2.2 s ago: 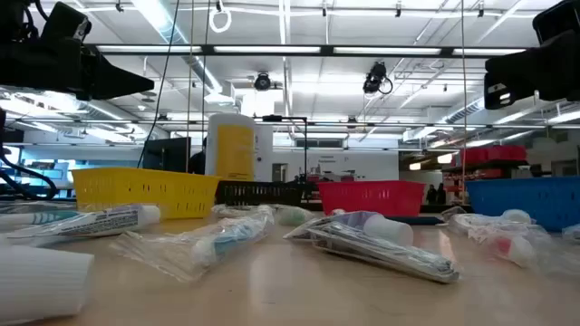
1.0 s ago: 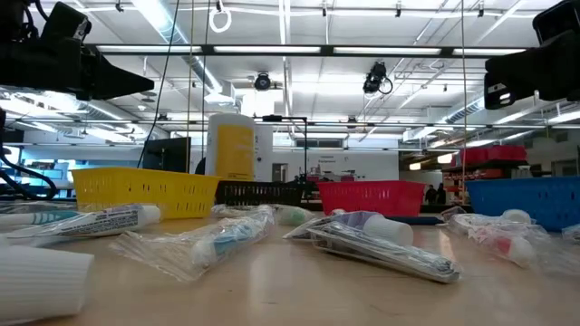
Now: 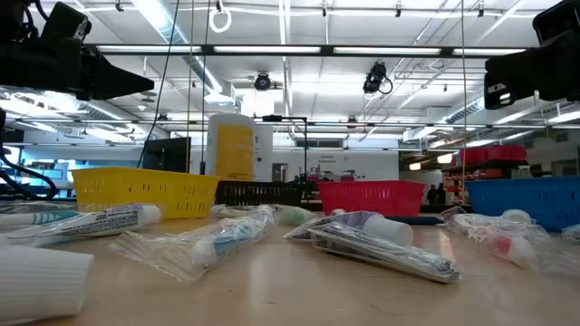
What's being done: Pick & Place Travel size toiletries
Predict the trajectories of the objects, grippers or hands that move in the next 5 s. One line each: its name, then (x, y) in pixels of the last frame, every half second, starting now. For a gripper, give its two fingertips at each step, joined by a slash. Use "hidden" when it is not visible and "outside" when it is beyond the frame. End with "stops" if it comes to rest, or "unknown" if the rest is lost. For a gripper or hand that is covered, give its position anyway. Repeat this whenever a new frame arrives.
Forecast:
robot's left gripper: (153, 87)/(153, 86) (153, 87)/(153, 86) (153, 87)/(153, 86) (153, 87)/(153, 86) (153, 87)/(153, 86) (153, 87)/(153, 86) (153, 87)/(153, 86) (153, 87)/(153, 84) (153, 59)/(151, 52) (168, 45)/(166, 37) (198, 53)/(197, 39)
robot's right gripper: (489, 66)/(488, 66) (489, 66)/(488, 66) (489, 66)/(488, 66) (489, 66)/(488, 66) (489, 66)/(488, 66) (489, 66)/(488, 66) (489, 66)/(488, 66) (482, 60)/(482, 61) (457, 45)/(457, 45) (459, 44)/(459, 44) (441, 82)/(441, 82)

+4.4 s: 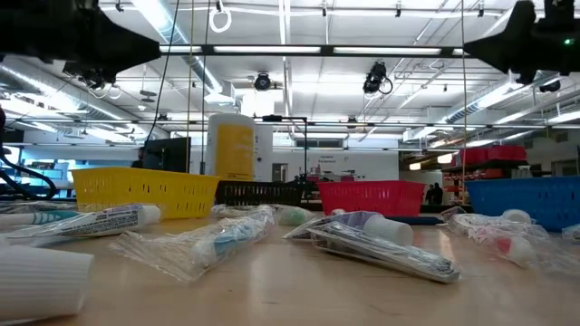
wrapped teal and white toothbrush: (50, 218) (50, 218) (50, 218) (50, 218) (50, 218) (50, 217) (74, 193) (101, 173) (138, 170) (168, 169) (168, 178)
robot's left gripper: (162, 52)/(161, 45) (193, 50)/(192, 36) (169, 85)/(166, 70) (47, 145)/(41, 132) (21, 205)/(6, 202) (25, 221)/(20, 220) (17, 223)/(15, 223) (118, 148)/(117, 147) (164, 147)/(165, 147) (153, 174)/(155, 175) (152, 170)/(158, 171)
robot's right gripper: (462, 45)/(462, 45) (443, 78)/(443, 78) (440, 83)/(440, 83) (440, 85)/(440, 86) (438, 106)/(437, 109) (433, 111)/(432, 116) stops

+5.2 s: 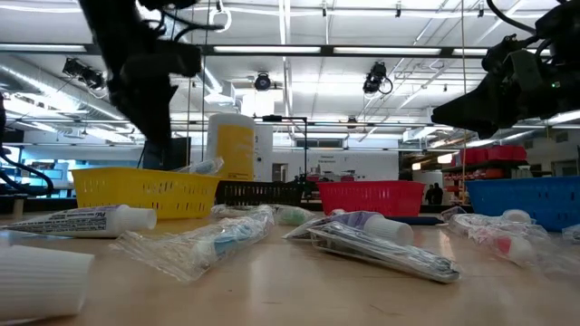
white toothpaste tube: (86, 222) (86, 222) (86, 222) (86, 222) (87, 222) (92, 221) (183, 188) (258, 156) (270, 155) hidden hidden
robot's left gripper: (166, 147)/(172, 146) (218, 96)/(220, 87) (187, 143)/(173, 128) (126, 221)/(100, 220) (116, 222)/(94, 220) (126, 219)/(115, 218) (211, 179)/(207, 179) (299, 128)/(301, 130) (273, 156)/(275, 158) (265, 162)/(269, 164) (267, 161)/(272, 163)
robot's right gripper: (433, 115)/(432, 119) (433, 115)/(432, 120) (435, 129)/(434, 133) (435, 133)/(434, 137) stops

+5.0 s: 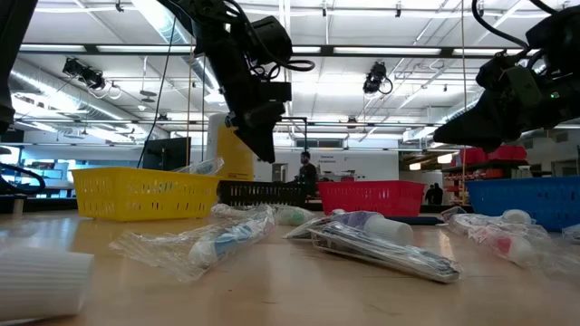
dark blue razor: (404, 220) (404, 220) (404, 220) (404, 220) (404, 220) (404, 220) (404, 220) (404, 221) (404, 221) (404, 221) (381, 195)
robot's left gripper: (267, 161)/(272, 163) (222, 96)/(225, 96) (190, 95)/(190, 96) (215, 94)/(217, 92) stops
robot's right gripper: (435, 134)/(434, 138) (439, 136)/(436, 141) (428, 87)/(423, 95) (392, 128)/(388, 134) (393, 199)/(388, 199) (397, 210)/(393, 210) (394, 216)/(391, 215) (371, 194)/(367, 195) (398, 212)/(396, 212) (408, 224)/(406, 224) (405, 224)/(404, 224)

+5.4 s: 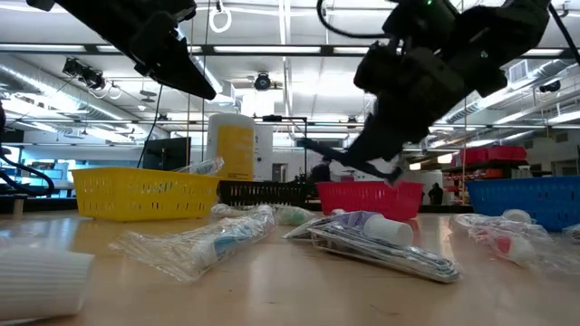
dark blue razor: (351, 160) (362, 164) hidden hidden hidden hidden hidden hidden hidden hidden hidden
small bottle with white cap: (350, 218) (350, 218) (350, 218) (350, 218) (350, 218) (350, 218) (351, 219) (363, 216) (421, 191) (510, 144) hidden
robot's right gripper: (343, 159)/(342, 161) (359, 155)/(361, 155) (371, 185)/(373, 184) (343, 151)/(347, 153) (355, 142)/(357, 151) (338, 169)/(346, 177) (338, 209)/(350, 214) (346, 223)/(354, 224) (398, 181)/(400, 181) (506, 164)/(509, 163) (528, 193)/(535, 190)

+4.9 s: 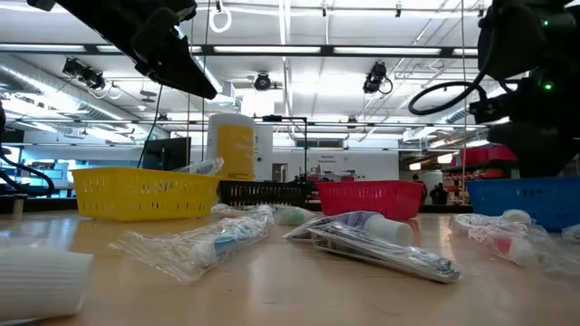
wrapped green and white toothbrush: (267, 215) (267, 215) (267, 215) (267, 215) (267, 215) (267, 214) (266, 214) (295, 195) (270, 96) (203, 102) (169, 126)
robot's left gripper: (214, 95)/(216, 94) (214, 95)/(217, 93) (230, 72)/(230, 61) (278, 42)/(276, 25) (309, 90)/(306, 87) (278, 194)/(269, 197) (269, 222)/(263, 224) (305, 197)/(305, 198) (282, 96)/(283, 96) (217, 123)/(218, 123) (187, 124)/(188, 124)
robot's right gripper: (530, 193)/(536, 190) (491, 158)/(496, 156) (399, 132)/(403, 135) (384, 132)/(384, 133) (371, 130)/(371, 130) (368, 131)/(368, 129) (370, 134)/(371, 132) (373, 137)/(373, 134) (374, 138)/(374, 135) (372, 136)/(372, 135) (370, 133)/(370, 132)

